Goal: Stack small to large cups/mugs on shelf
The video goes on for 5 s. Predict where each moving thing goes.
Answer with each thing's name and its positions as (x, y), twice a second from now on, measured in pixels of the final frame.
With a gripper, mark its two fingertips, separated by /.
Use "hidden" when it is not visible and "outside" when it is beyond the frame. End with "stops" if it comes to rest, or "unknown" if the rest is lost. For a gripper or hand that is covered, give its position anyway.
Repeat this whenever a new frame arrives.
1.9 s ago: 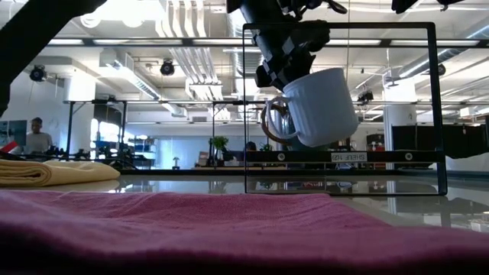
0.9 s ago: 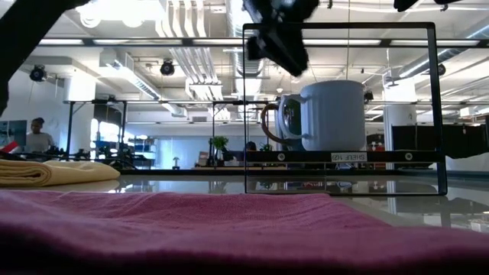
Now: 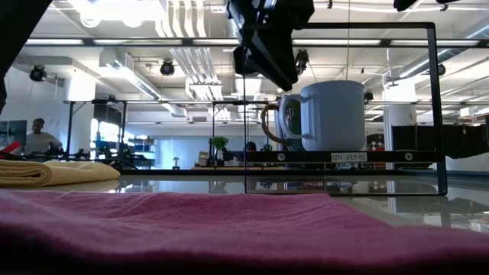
white ribbed mug: (325, 116) (330, 115) (336, 115) (340, 115) (339, 115) (334, 115) (326, 115) stops
robot's left gripper: (290, 83)/(294, 76) (294, 93)/(298, 87) (292, 92)/(297, 88) (285, 78)/(290, 72) (272, 82)/(277, 77) (272, 81)/(277, 77) (272, 82)/(276, 78) (285, 3)/outside outside outside outside
robot's right gripper: (399, 9)/(400, 10) (396, 10)/(397, 11) (408, 19)/(409, 20) (417, 64)/(417, 65) (399, 105)/(400, 105) (368, 102)/(369, 103) (361, 100)/(362, 101) (344, 24)/(344, 25) outside outside outside

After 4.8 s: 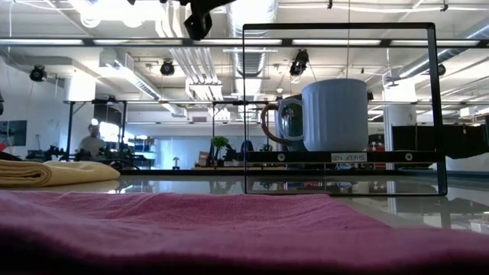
robot's left gripper: outside outside (256, 78)/(258, 72) (264, 106)/(264, 106) (269, 117)/(270, 117) (276, 121)/(276, 121) (279, 118)/(279, 118) (280, 117)/(280, 117) (278, 101)/(278, 101) (255, 25)/(255, 25) outside
robot's right gripper: outside outside (365, 26)/(365, 27) (351, 56)/(351, 56) (350, 58)/(351, 58) (353, 55)/(353, 56) (353, 57)/(354, 57) (353, 57)/(354, 57) (354, 57)/(355, 58) (333, 4)/(333, 5) outside

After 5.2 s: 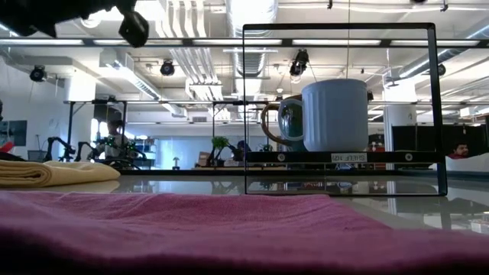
robot's left gripper: outside (163, 16)/(163, 16) (155, 53)/(155, 53) (140, 50)/(140, 50) (125, 59)/(125, 59) (124, 73)/(124, 73) (125, 80)/(125, 80) (126, 84)/(126, 84) stops
robot's right gripper: outside outside outside (409, 1)/(408, 2) (407, 12)/(406, 13) (392, 43)/(392, 44) stops

